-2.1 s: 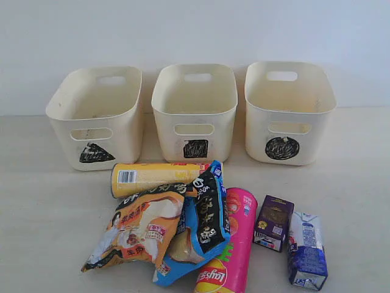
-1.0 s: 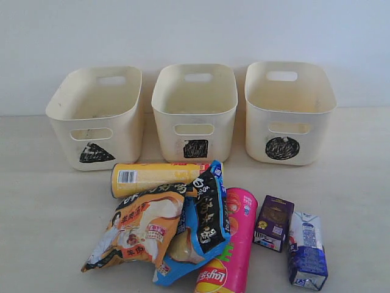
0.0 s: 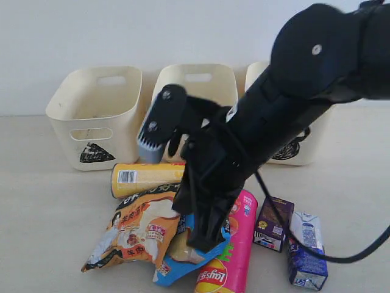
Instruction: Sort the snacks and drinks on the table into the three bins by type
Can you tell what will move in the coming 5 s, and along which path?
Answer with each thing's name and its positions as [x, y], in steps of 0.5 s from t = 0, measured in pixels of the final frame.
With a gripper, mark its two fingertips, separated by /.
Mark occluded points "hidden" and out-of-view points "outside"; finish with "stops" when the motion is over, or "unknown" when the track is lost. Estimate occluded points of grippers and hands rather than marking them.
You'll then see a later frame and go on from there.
orange noodle packet: [139, 228] [139, 228] [139, 228] [143, 227] [149, 225] [139, 205] [142, 140] [201, 69] [262, 45] [278, 63] [284, 92]
blue noodle packet: [193, 226] [193, 226] [193, 226] [195, 225] [200, 223] stops
robot's right gripper: [179, 208]/[179, 208] [152, 263]/[144, 214] [133, 280]/[114, 218] [142, 265]/[120, 213] [146, 243]/[134, 221] [122, 234]/[109, 214] [105, 160]/[97, 134] [168, 99]/[168, 71] [243, 49]/[258, 31] [283, 37]/[300, 37] [278, 68]/[295, 71]

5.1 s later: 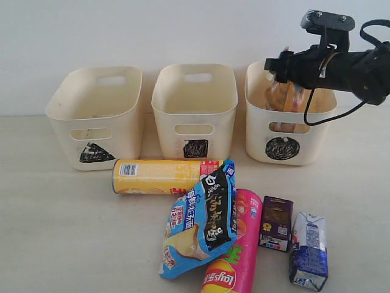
orange noodle packet: [285, 98] [264, 110] [264, 110] [264, 110] hidden hidden [264, 110] hidden [264, 110] hidden hidden
blue noodle packet: [199, 222] [199, 222] [199, 222] [199, 222] [199, 222] [197, 224] [183, 227] [163, 230] [159, 234] [160, 234] [161, 236]
pink chip can: [234, 246] [234, 246] [234, 246] [234, 246] [234, 246] [234, 246] [228, 246] [211, 245] [203, 244] [213, 245] [218, 244]
robot's right gripper: [272, 67]/[300, 71] [283, 55]/[320, 54] [355, 92]/[357, 91] [247, 131]/[287, 128] [204, 173]/[250, 165] [190, 201]/[235, 193] [163, 217]/[209, 205] [151, 206]/[191, 195] [157, 217]/[192, 206] [172, 209]/[176, 207] [173, 199]/[173, 199]

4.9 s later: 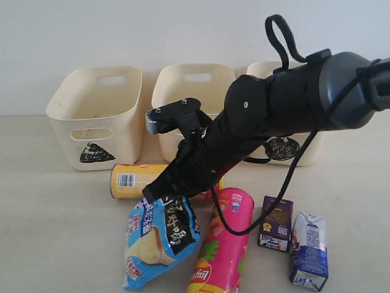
blue noodle packet: [161, 235] [166, 238] [170, 238] [170, 236] [170, 234] [171, 232] [171, 231] [170, 224] [162, 201] [182, 150] [231, 100]
pink chip can: [222, 245] [226, 245] hidden hidden hidden [236, 244] stops
robot's right gripper: [172, 194]/[172, 194] [166, 214]/[194, 187] [172, 264]/[163, 210] [161, 290]/[149, 235] outside/[155, 249] [173, 284]/[157, 239] [177, 266]/[162, 231] [166, 244]/[162, 237] [153, 215]/[150, 207] [169, 157]/[167, 148] [232, 99]/[232, 90]

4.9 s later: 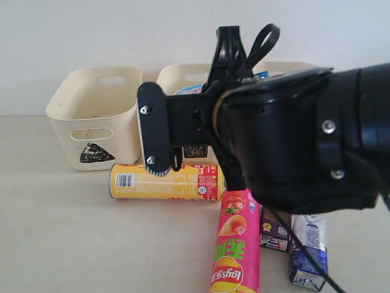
blue noodle packet: [221, 109] [274, 64] [295, 35] [292, 100] [288, 103] stops
blue and white milk carton: [308, 251] [308, 251] [308, 251] [308, 251] [308, 251] [308, 251] [308, 251] [308, 251] [308, 251] [333, 255] [316, 167]
robot's right gripper: [221, 108]/[221, 99] [256, 65]/[257, 56] [298, 30]/[304, 28] [279, 53]/[317, 54] [311, 42]/[327, 35] [333, 126]/[333, 126] [307, 183]/[342, 175] [287, 243]/[329, 235] [288, 261]/[331, 253] [308, 265]/[334, 255] [311, 178]/[334, 163]

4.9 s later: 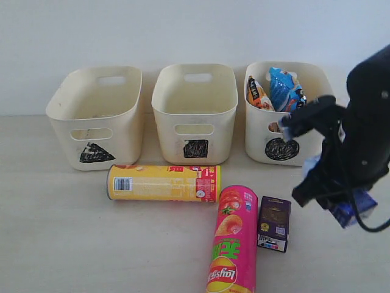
blue and white milk carton: [338, 191] [227, 70] [205, 90] [193, 112] [189, 120] stops
purple drink carton: [274, 224] [274, 224] [274, 224] [274, 224] [274, 224] [274, 224] [274, 224] [271, 222] [281, 220] [291, 184] [245, 81]
yellow chip can: [164, 183] [164, 183] [164, 183] [164, 183] [164, 183] [164, 183] [164, 183] [161, 183] [155, 183] stops
pink chip can: [233, 244] [233, 244] [233, 244] [233, 244] [233, 244] [233, 244] [233, 244] [230, 243] [225, 243] stops
robot's right gripper: [325, 209]/[348, 193] [216, 81]/[235, 71] [191, 90]/[212, 79] [206, 87]/[230, 74] [252, 113]/[273, 105] [264, 186]/[300, 181] [255, 210]/[291, 207] [260, 217]/[295, 215] [260, 226]/[289, 224] [278, 208]/[293, 204] [224, 77]/[237, 73]

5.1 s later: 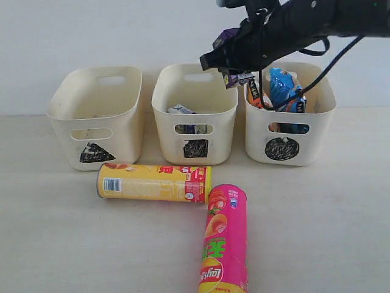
purple drink carton: [233, 58] [215, 107] [207, 127] stops
robot's right gripper: [219, 66]/[231, 62] [189, 76]/[219, 67] [245, 90]/[246, 89] [378, 100]/[378, 100] outside outside outside outside outside outside outside

